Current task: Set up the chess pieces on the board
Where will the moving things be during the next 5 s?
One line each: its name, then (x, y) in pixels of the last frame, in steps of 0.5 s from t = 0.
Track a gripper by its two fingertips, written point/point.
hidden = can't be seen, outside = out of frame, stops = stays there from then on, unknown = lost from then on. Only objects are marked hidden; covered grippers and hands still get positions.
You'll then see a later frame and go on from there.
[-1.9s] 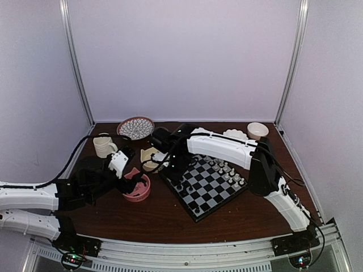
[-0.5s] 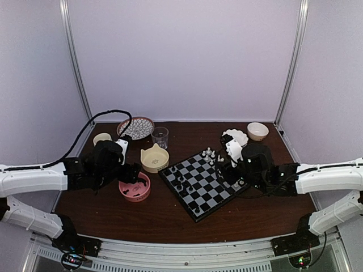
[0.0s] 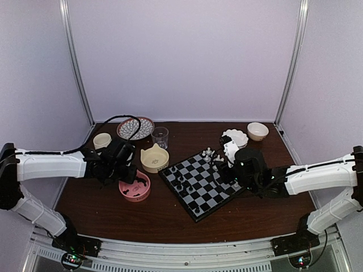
robot's left gripper: (128, 171)/(136, 174) (136, 176)/(141, 178) (140, 180)/(146, 183) (139, 182)/(145, 185) (137, 182)/(140, 183) (137, 179)/(143, 181) (138, 179)/(146, 181) (140, 178)/(146, 180) (138, 175)/(143, 177) (138, 176)/(142, 178) (142, 174)/(145, 175)

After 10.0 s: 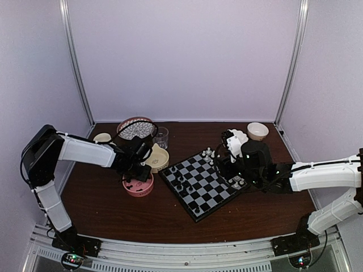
black chess piece: hidden hidden hidden hidden hidden hidden (143, 171) (156, 170) (168, 170) (172, 169) (172, 169)
robot's left gripper: (143, 174)/(145, 175) (146, 179)/(149, 180) (136, 174)/(142, 176) (136, 174)/(140, 176) (137, 176)/(141, 178) (138, 176)/(142, 178) (139, 173)/(142, 174) (156, 175)/(158, 178) (160, 175)/(163, 178) (163, 176)/(165, 179) (162, 176)/(166, 182)
robot's right gripper: (214, 159)/(225, 154) (214, 159)/(225, 154) (214, 159)/(225, 154) (214, 159)/(225, 154) (214, 159)/(225, 154) (214, 159)/(225, 154) (201, 161)/(210, 155) (180, 176)/(186, 171) (169, 177)/(174, 175) (166, 177)/(169, 176) (167, 178)/(168, 178)

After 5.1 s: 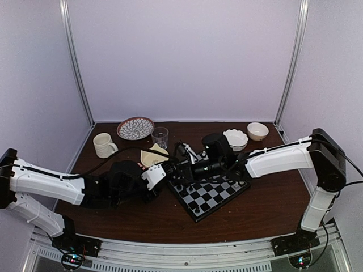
black chess piece: (172, 169) hidden hidden hidden hidden hidden hidden hidden hidden (170, 176) (170, 176)
robot's left gripper: (162, 174)/(168, 184) (151, 164)/(162, 177) (131, 158)/(145, 165) (122, 160)/(137, 163) (120, 160)/(135, 163) (120, 160)/(135, 163) (120, 160)/(135, 163) (120, 160)/(135, 163) (118, 164)/(133, 167) (129, 170)/(137, 172) (132, 172)/(139, 175)
robot's right gripper: (169, 178)/(169, 178) (177, 165)/(178, 165) (172, 166)/(173, 165) (170, 171)/(170, 171) (171, 173)/(171, 172) (171, 173)/(171, 172) (171, 175)/(172, 174) (171, 176)/(173, 173) (169, 172)/(173, 167) (181, 163)/(186, 160) (190, 171)/(195, 168)

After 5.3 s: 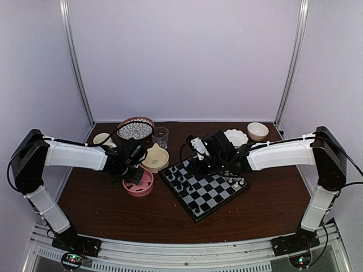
robot's left gripper: (131, 173)/(138, 176) (131, 174)/(137, 177) (133, 175)/(139, 177) (138, 177)/(140, 178) (133, 176)/(138, 178) (134, 175)/(143, 179) (133, 176)/(142, 180) (128, 178)/(137, 183) (127, 180)/(135, 184) (128, 183)/(132, 185) (132, 180)/(134, 181)

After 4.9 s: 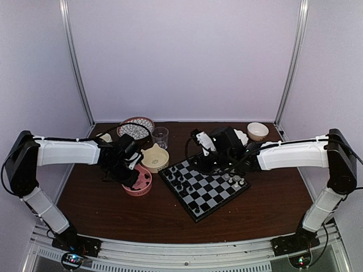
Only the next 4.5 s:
robot's left gripper: (132, 182)/(134, 183) (137, 177)/(139, 178) (151, 174)/(153, 175) (184, 178)/(185, 180) (203, 178)/(205, 179) (209, 184)/(210, 185) (206, 184)/(211, 190) (203, 173)/(209, 179) (158, 156)/(165, 160) (129, 165)/(137, 168)
robot's right gripper: (191, 162)/(195, 160) (185, 166)/(189, 163) (190, 158)/(194, 156) (222, 157)/(227, 156) (232, 156)/(237, 155) (233, 155)/(238, 154) (234, 155)/(238, 154) (234, 154)/(239, 153) (220, 152)/(227, 150) (207, 178)/(213, 175)

